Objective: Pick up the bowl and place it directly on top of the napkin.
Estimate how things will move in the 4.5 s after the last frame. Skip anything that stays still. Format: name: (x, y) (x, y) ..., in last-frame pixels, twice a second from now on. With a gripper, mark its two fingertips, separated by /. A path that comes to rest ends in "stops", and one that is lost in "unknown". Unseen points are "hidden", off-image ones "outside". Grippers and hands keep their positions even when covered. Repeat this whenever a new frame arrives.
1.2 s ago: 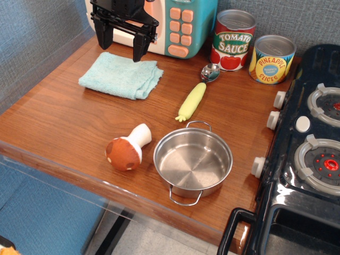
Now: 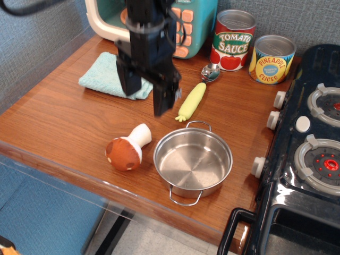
silver metal pot: (193, 163) (193, 163) (193, 163) (197, 140) (201, 117) (179, 88) (139, 54) (126, 64) (120, 66) (117, 67)
black robot gripper: (130, 94)/(159, 115) (141, 127)/(167, 153) (151, 147)/(177, 174) (160, 121)/(177, 138) (168, 95)/(177, 102) (148, 68)/(154, 71) (110, 39)/(116, 43) (95, 52)/(101, 55) (83, 52)/(98, 56) (78, 35)/(109, 45)

